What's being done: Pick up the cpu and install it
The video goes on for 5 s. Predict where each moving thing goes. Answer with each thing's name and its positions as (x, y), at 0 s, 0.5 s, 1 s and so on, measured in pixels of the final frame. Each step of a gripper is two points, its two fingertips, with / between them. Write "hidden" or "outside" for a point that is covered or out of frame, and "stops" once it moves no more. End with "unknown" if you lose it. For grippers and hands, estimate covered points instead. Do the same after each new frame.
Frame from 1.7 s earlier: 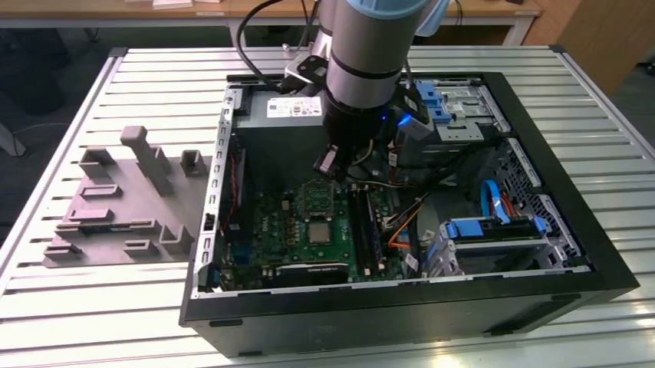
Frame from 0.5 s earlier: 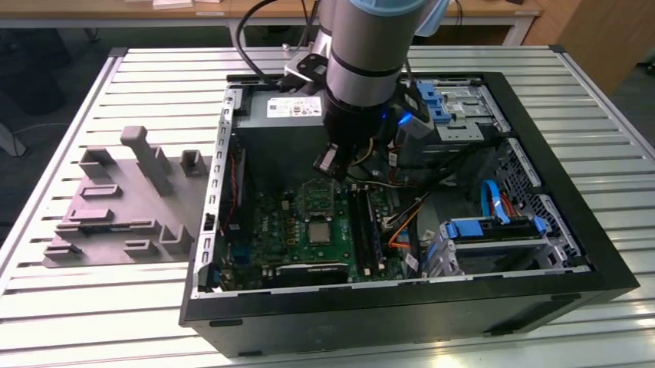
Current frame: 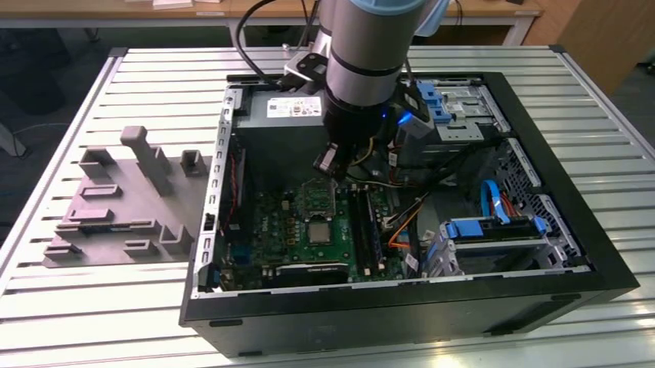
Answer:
gripper: (340, 178)/(340, 178) (340, 179)/(340, 180) (340, 182)/(340, 182) (340, 185)/(340, 186) (341, 188)/(340, 188) (341, 189)/(340, 189) (340, 190)/(340, 191) (340, 193)/(340, 193) stops

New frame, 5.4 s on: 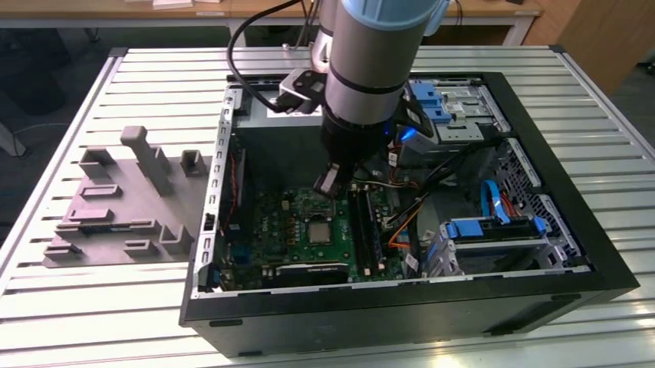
metal CPU socket retention plate: (317, 206) (318, 213) (318, 219) (319, 225) (319, 231) stops

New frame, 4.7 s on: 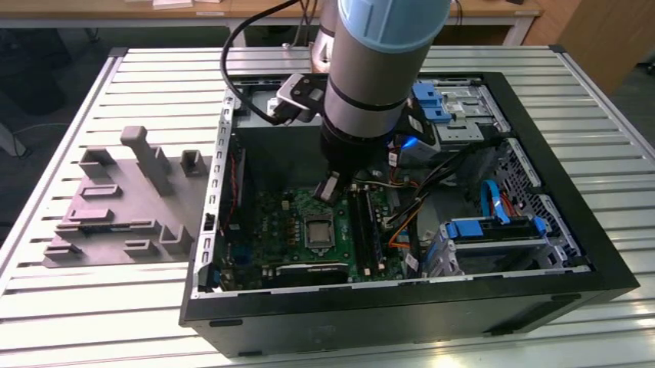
gripper: (340, 197)/(340, 197) (342, 193)/(342, 194) (345, 190)/(344, 191) stops

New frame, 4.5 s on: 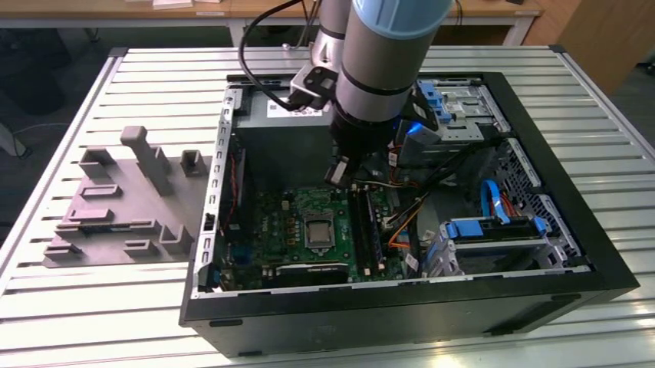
gripper: (347, 185)/(347, 185) (347, 187)/(346, 187) (347, 190)/(346, 190) (345, 191)/(345, 192) (345, 194)/(345, 194) (345, 194)/(345, 195) (345, 194)/(345, 195) (345, 194)/(345, 195) (345, 195)/(345, 195) (345, 199)/(344, 199) (344, 201)/(344, 201)

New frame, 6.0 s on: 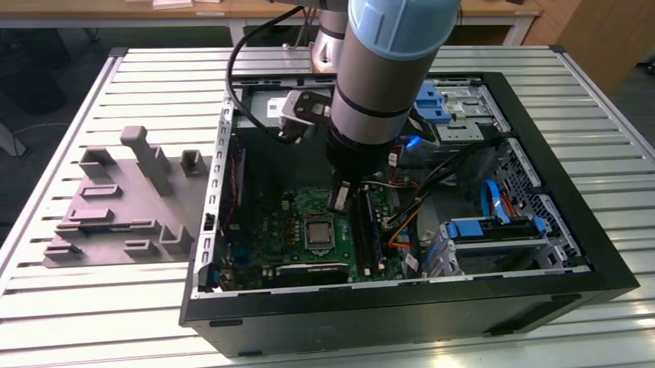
gripper: (342, 206)/(342, 206) (342, 207)/(342, 208) (342, 209)/(342, 210) (342, 212)/(342, 212) (342, 215)/(342, 215) (342, 217)/(342, 218) (343, 220)/(343, 220) (343, 223)/(343, 224) (343, 227)/(343, 227) stops

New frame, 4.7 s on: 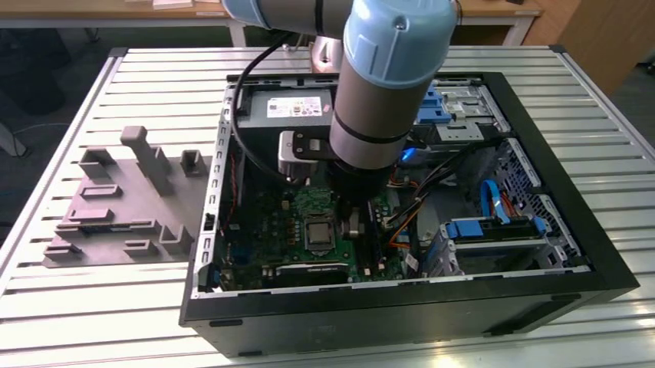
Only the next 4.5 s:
gripper: (344, 230)/(344, 230) (344, 233)/(344, 234) (344, 235)/(344, 236) (343, 238)/(343, 238) (343, 240)/(343, 240) stops

